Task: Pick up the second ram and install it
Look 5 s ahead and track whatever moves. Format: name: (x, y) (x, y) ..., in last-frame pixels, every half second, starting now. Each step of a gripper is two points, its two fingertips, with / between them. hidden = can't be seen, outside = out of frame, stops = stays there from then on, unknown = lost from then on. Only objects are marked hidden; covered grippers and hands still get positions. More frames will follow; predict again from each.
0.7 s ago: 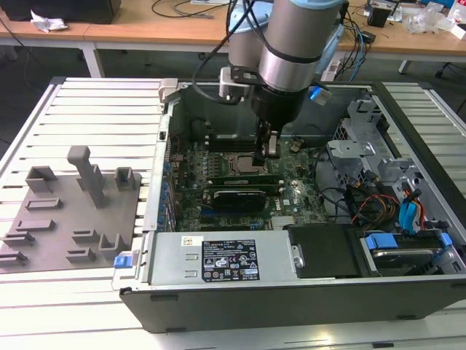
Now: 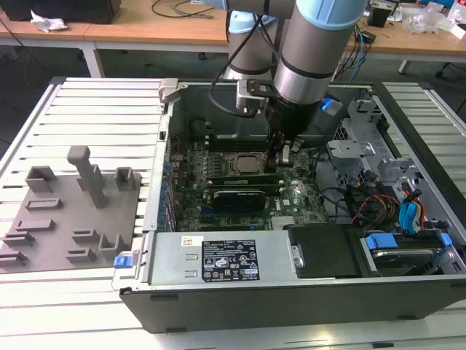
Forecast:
gripper: (268, 173)/(268, 173) (269, 178)/(270, 179) (270, 180)/(270, 181) (271, 180)/(271, 180) (272, 180)/(272, 180) (272, 181)/(272, 181) (265, 180)/(265, 180) (244, 181)/(244, 181) (228, 181)/(228, 182) stops

